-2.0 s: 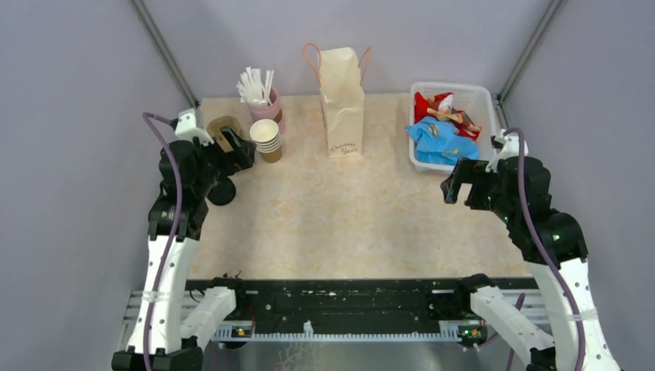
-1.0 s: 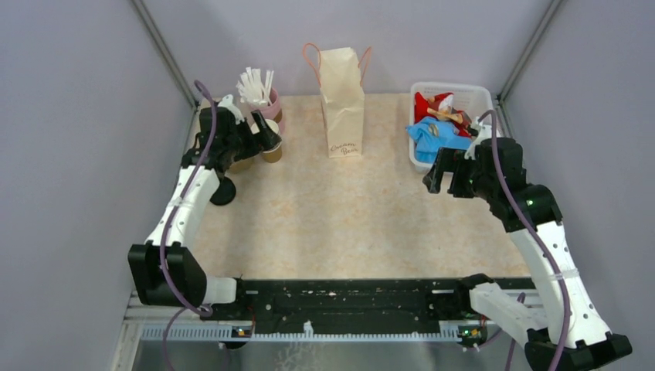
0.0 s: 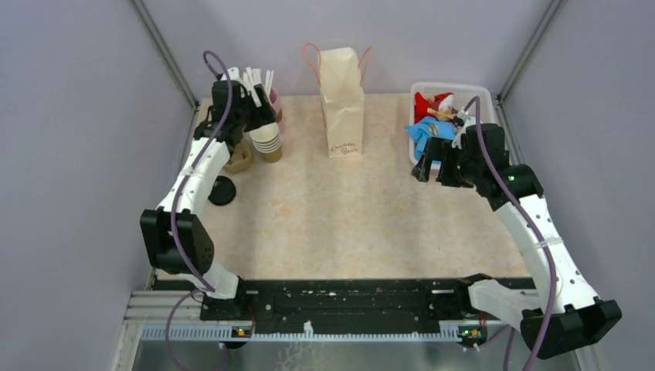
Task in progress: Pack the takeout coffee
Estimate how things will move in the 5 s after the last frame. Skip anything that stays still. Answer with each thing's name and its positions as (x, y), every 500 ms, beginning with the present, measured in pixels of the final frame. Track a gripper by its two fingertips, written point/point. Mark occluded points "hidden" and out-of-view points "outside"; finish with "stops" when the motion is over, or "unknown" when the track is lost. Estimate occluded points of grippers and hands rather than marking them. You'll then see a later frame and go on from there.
brown paper cup: (266, 135) (266, 135) (266, 135) (266, 136) (266, 134) (266, 130) (264, 120) (291, 139) (358, 208) (388, 230) (387, 234)
robot's left gripper: (251, 120)/(274, 112) (244, 138)/(255, 134) (247, 138)/(252, 136) (248, 133)/(251, 133) (250, 133)/(251, 133) (251, 128)/(251, 128) (250, 123)/(250, 123) (264, 120)/(264, 120) (357, 209)/(357, 209) (376, 221)/(376, 221) (369, 210)/(384, 214)
robot's right gripper: (414, 171)/(444, 175) (412, 169)/(442, 174) (410, 169)/(440, 174) (409, 169)/(439, 174) (408, 170)/(438, 176) (408, 170)/(437, 176) (407, 171)/(437, 176) (412, 179)/(441, 183) (429, 211)/(458, 214) (433, 226)/(463, 230) (431, 225)/(462, 228)

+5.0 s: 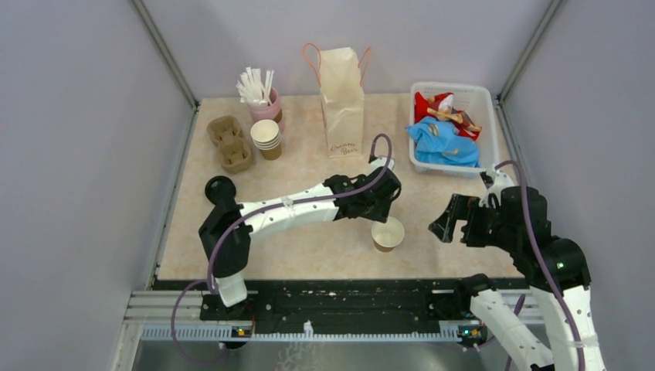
black cup lid: (220, 190) (220, 190) (220, 190) (220, 190) (220, 189) (219, 187) (220, 186) (220, 186) (220, 185) (220, 185) (246, 184)
robot's left gripper: (368, 209)/(384, 213) (288, 175)/(314, 171) (219, 186)/(237, 177) (228, 187)/(234, 184) (231, 179)/(232, 179) (231, 178)/(231, 178) (232, 165)/(232, 165) (227, 174)/(238, 169) (232, 179)/(238, 178) (234, 177)/(234, 177) (247, 164)/(247, 164)
robot's right gripper: (431, 224)/(461, 227) (420, 207)/(450, 210) (410, 193)/(439, 197) (408, 194)/(437, 196) (408, 194)/(437, 196) (408, 194)/(437, 196) (404, 196)/(433, 197) (402, 198)/(430, 198) stops

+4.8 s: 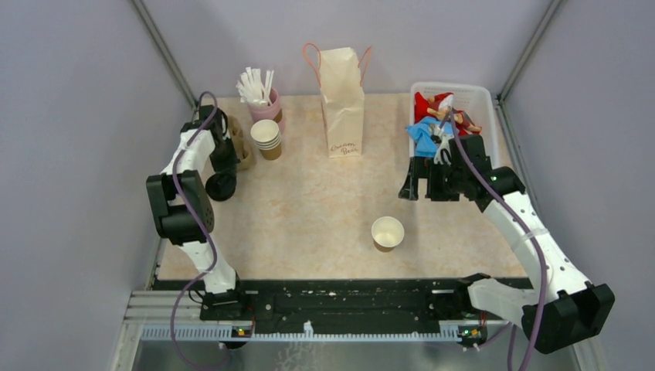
black cup lid: (220, 184) (298, 183) (357, 181) (361, 182) (362, 183) (363, 184) (364, 185) (369, 190) (388, 216) (393, 229) (389, 231)
robot's left gripper: (236, 175)/(236, 175) (310, 156)/(310, 156) (355, 172)/(355, 172) (357, 172)/(357, 172) (358, 173)/(358, 173) (359, 175)/(359, 175) (361, 175)/(361, 175) (358, 181)/(360, 178) (330, 194)/(344, 188) (313, 192)/(331, 190) (309, 195)/(327, 194)
robot's right gripper: (400, 194)/(428, 195) (388, 192)/(409, 194) (363, 187)/(371, 191) (364, 182)/(374, 188) (362, 181)/(373, 188) (361, 180)/(372, 187) (361, 180)/(372, 187) (363, 185)/(375, 192) (382, 210)/(407, 210) (384, 231)/(412, 223) (375, 229)/(403, 221)

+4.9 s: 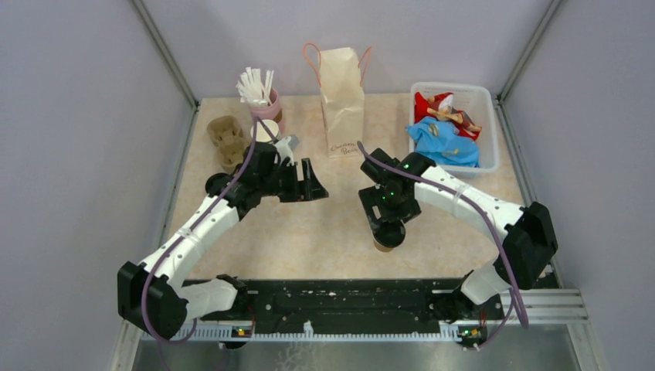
robot's left gripper: (309, 195)/(327, 194) (319, 200)/(337, 197) (363, 223)/(379, 220) (371, 231)/(387, 229) (374, 234)/(382, 233) (374, 234)/(382, 233) (374, 233)/(382, 232) (374, 234)/(380, 233) (370, 230)/(385, 228) (379, 211)/(394, 212) (374, 223)/(380, 223)
robot's right gripper: (376, 230)/(403, 221) (378, 222)/(406, 218) (399, 223)/(415, 232) (397, 226)/(407, 232) (395, 227)/(403, 232) (402, 221)/(409, 228) (407, 227)/(410, 230) (403, 228)/(407, 231) (408, 217)/(417, 224) (397, 233)/(409, 242) (397, 229)/(403, 234)

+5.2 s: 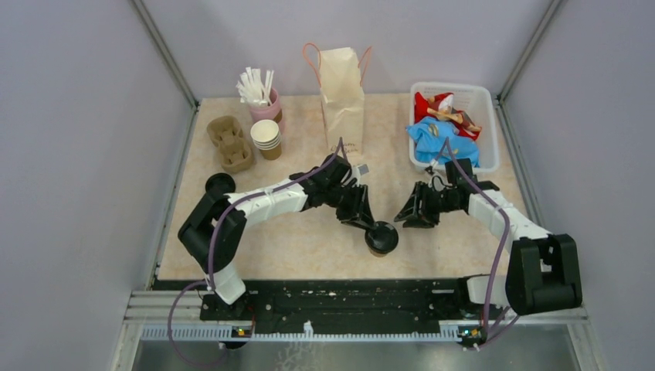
robot's left gripper: (369, 228)/(376, 227) (364, 230)/(380, 227) (358, 240)/(375, 236) (365, 255)/(380, 251) (366, 257)/(377, 254) (367, 257)/(376, 255) (367, 251)/(381, 248) (363, 242)/(372, 239) (365, 243)/(374, 241) (342, 219)/(365, 217) (298, 218)/(323, 213)
robot's right gripper: (395, 219)/(403, 225) (391, 230)/(405, 239) (386, 230)/(400, 239) (380, 223)/(390, 228) (378, 227)/(387, 232) (381, 229)/(387, 234) (383, 217)/(394, 224) (384, 226)/(397, 233) (386, 228)/(395, 237) (381, 227)/(409, 225) (372, 247)/(402, 234)

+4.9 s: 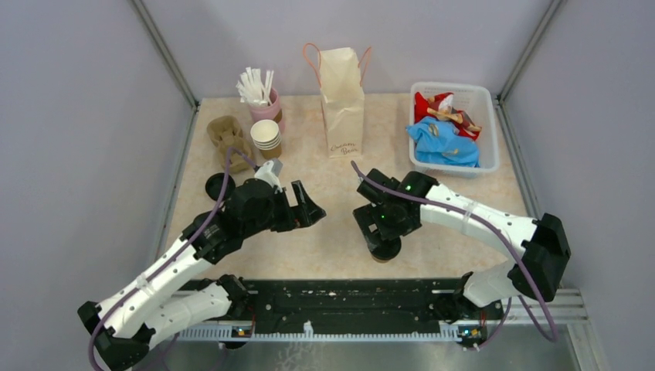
brown paper cup: (384, 245) (385, 245) (392, 236) (419, 202) (429, 189) (423, 188) stops
black cup lid: (384, 243) (385, 243) (393, 234) (421, 198) (431, 182) (425, 182) stops
robot's left gripper: (299, 217)/(324, 212) (297, 221)/(322, 216) (298, 222)/(323, 216) (303, 220)/(329, 215) (307, 217)/(333, 213) (309, 202)/(334, 197) (297, 189)/(321, 181) (237, 146)/(251, 136) (247, 126)/(255, 123) (252, 135)/(258, 132) (247, 131)/(258, 127)
robot's right gripper: (373, 247)/(402, 234) (372, 248)/(400, 235) (375, 244)/(399, 234) (419, 190)/(443, 192) (419, 180)/(447, 182) (417, 180)/(449, 182) (411, 175)/(442, 177) (403, 179)/(433, 181) (399, 172)/(429, 172) stops

